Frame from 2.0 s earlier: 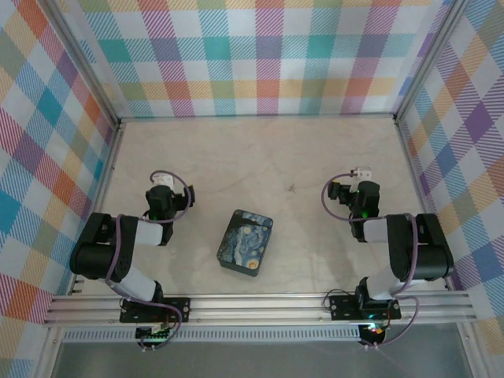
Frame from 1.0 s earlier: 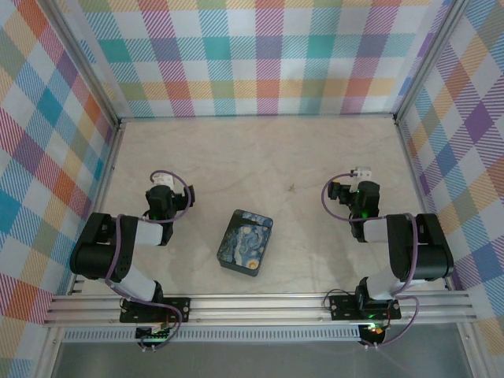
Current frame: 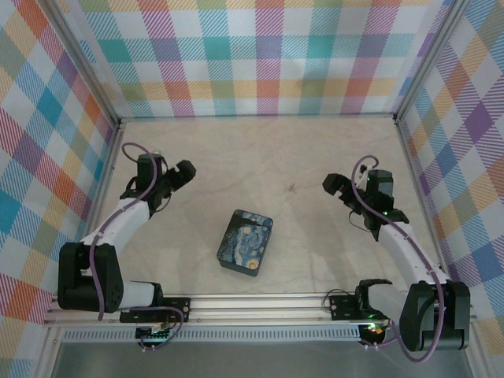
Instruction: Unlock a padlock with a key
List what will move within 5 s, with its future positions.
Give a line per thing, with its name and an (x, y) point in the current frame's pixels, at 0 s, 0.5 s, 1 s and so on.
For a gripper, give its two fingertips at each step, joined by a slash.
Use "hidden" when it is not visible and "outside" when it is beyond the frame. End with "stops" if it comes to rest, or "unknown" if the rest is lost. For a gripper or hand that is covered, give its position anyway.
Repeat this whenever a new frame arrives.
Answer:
blue painted tin box: (245, 243) (245, 243) (244, 242) (250, 229) (248, 228) (247, 228) (247, 229) (242, 217) (250, 206) (252, 199) (252, 196)
small blue padlock: hidden hidden hidden hidden hidden (233, 245) (235, 247) (240, 239) (253, 226) (253, 219) (252, 217)
robot's left gripper: (170, 179)/(190, 168) (214, 227)/(233, 224) (221, 246)/(235, 243) (238, 243)/(252, 241) (215, 230)/(236, 228) (209, 205)/(232, 202) (221, 208)/(238, 205) (213, 213)/(227, 209) (224, 205)/(238, 201) (228, 193)/(243, 189) (222, 187)/(244, 181)
robot's right gripper: (327, 179)/(347, 190) (284, 214)/(300, 222) (257, 214)/(268, 220) (236, 194)/(251, 200) (264, 194)/(284, 200) (277, 226)/(295, 236) (265, 223)/(277, 231) (256, 199)/(267, 204) (263, 185)/(274, 190) (267, 178)/(279, 183) (265, 181)/(281, 187)

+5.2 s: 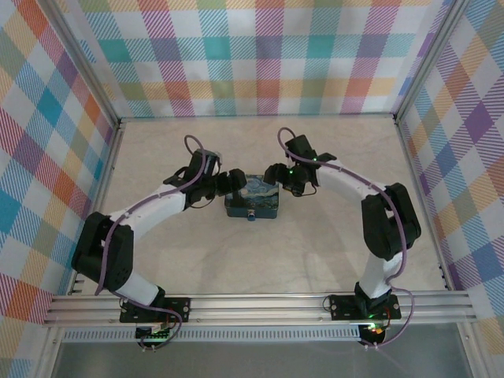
small silver keys on a ring: hidden (291, 188) (291, 188) (291, 188) (291, 189) (290, 184) (289, 175) (284, 171) stops
robot's left gripper: (221, 184)/(241, 179) (221, 193)/(240, 187) (223, 195)/(242, 189) (217, 196)/(236, 190) (215, 200)/(234, 194) (213, 198)/(232, 191) (223, 183)/(241, 177) (256, 169)/(266, 169) (281, 168)/(286, 171) (284, 171)/(287, 174) (283, 173)/(284, 174)
robot's right gripper: (269, 179)/(286, 185) (288, 173)/(304, 178) (289, 179)/(301, 183) (290, 184)/(298, 187) (293, 185)/(294, 185) (295, 186)/(296, 186) (293, 163)/(293, 163) (285, 163)/(285, 163) (282, 160)/(282, 161) stops

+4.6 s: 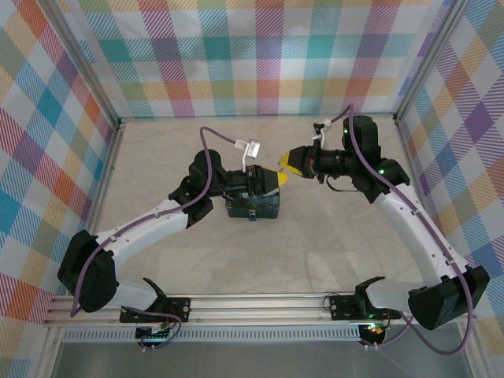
small silver keys on a ring: (280, 169) (282, 171) (284, 174) (285, 181) (282, 202) (287, 217) (287, 220) (287, 220) (289, 212) (289, 202) (288, 192)
robot's left gripper: (284, 172)/(287, 174) (283, 173)/(284, 173) (283, 174)/(283, 174) (282, 181)/(282, 181) (278, 201)/(278, 201) (281, 218)/(281, 218) (282, 218)/(282, 218) (283, 219)/(283, 219) (274, 206)/(282, 211) (263, 184)/(273, 184) (282, 180)/(286, 180)
robot's right gripper: (282, 158)/(283, 159) (285, 159)/(285, 159) (289, 160)/(289, 160) (293, 170)/(294, 172) (301, 192)/(307, 195) (290, 201)/(294, 201) (286, 210)/(289, 209) (287, 212)/(288, 212) (289, 209)/(289, 209) (294, 193)/(294, 193) (292, 184)/(292, 184)

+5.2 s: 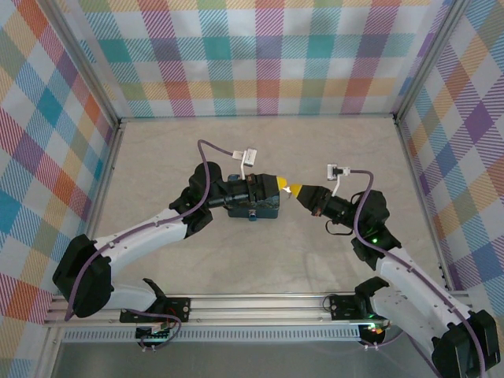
blue painted tin box: (253, 196) (253, 196) (253, 196) (253, 196) (253, 196) (253, 196) (253, 196) (261, 192) (266, 190) stops
small blue padlock: (252, 217) (252, 217) (252, 217) (252, 217) (252, 217) (252, 217) (252, 217) (258, 212) (261, 210) stops
small silver keys on a ring: (288, 191) (288, 191) (287, 197) (285, 199) (286, 200) (288, 202) (297, 207) (302, 210) (301, 199) (299, 174) (296, 162)
robot's left gripper: (283, 179)/(286, 179) (284, 179)/(284, 179) (282, 186)/(282, 186) (283, 189)/(283, 189) (283, 188)/(283, 188) (274, 185)/(281, 187) (225, 193)/(247, 190) (228, 191)/(249, 187) (233, 189)/(257, 185) (232, 209)/(254, 210) (252, 209)/(273, 216)
robot's right gripper: (293, 183)/(293, 183) (294, 182)/(294, 182) (293, 191)/(299, 190) (287, 195)/(290, 193) (287, 195)/(288, 195) (290, 196)/(290, 196) (302, 201)/(302, 201) (307, 203)/(307, 203) (305, 202)/(305, 202) (304, 169)/(304, 169) (299, 158)/(299, 158)

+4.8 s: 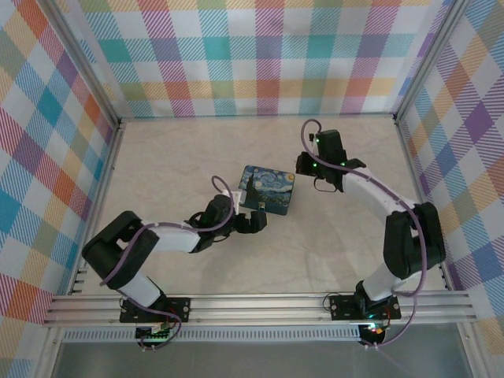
small blue padlock: (261, 209) (261, 209) hidden (269, 207) (270, 206) (273, 206) stops
robot's left gripper: (244, 211)/(266, 215) (255, 209)/(277, 218) (265, 208)/(285, 218) (270, 208)/(284, 215) (271, 205)/(284, 210) (274, 205)/(285, 210) (275, 207)/(285, 211) (276, 205)/(288, 209) (278, 207)/(287, 210) (278, 208)/(286, 212) (281, 207)/(291, 211)
robot's right gripper: (300, 160)/(301, 160) (300, 157)/(300, 157) (300, 161)/(300, 161) (300, 165)/(300, 165) (301, 165)/(302, 165) (304, 165)/(305, 165) (315, 168)/(315, 169) (306, 173)/(306, 173) stops

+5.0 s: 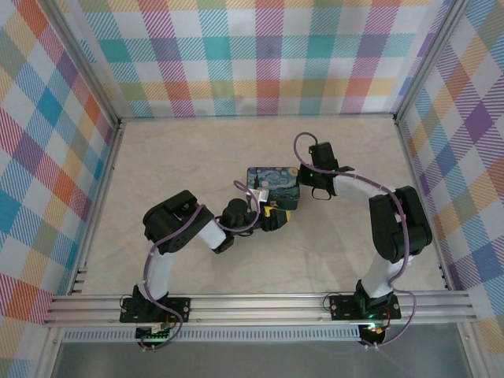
small silver keys on a ring: hidden hidden hidden hidden hidden hidden hidden hidden hidden (312, 183) (307, 193)
robot's left gripper: (281, 207)/(291, 211) (272, 206)/(281, 208) (271, 205)/(278, 206) (273, 202)/(281, 203) (268, 205)/(275, 205) (269, 206)/(271, 206) (269, 208)/(270, 208) (271, 209)/(272, 209) stops
robot's right gripper: (303, 173)/(304, 173) (302, 175)/(302, 175) (301, 176)/(302, 176) (302, 175)/(303, 176) (300, 177)/(300, 177) (300, 177)/(300, 177) (299, 178)/(300, 178) (296, 176)/(296, 176) (307, 178)/(308, 178) (317, 182)/(317, 182) (313, 198)/(313, 198)

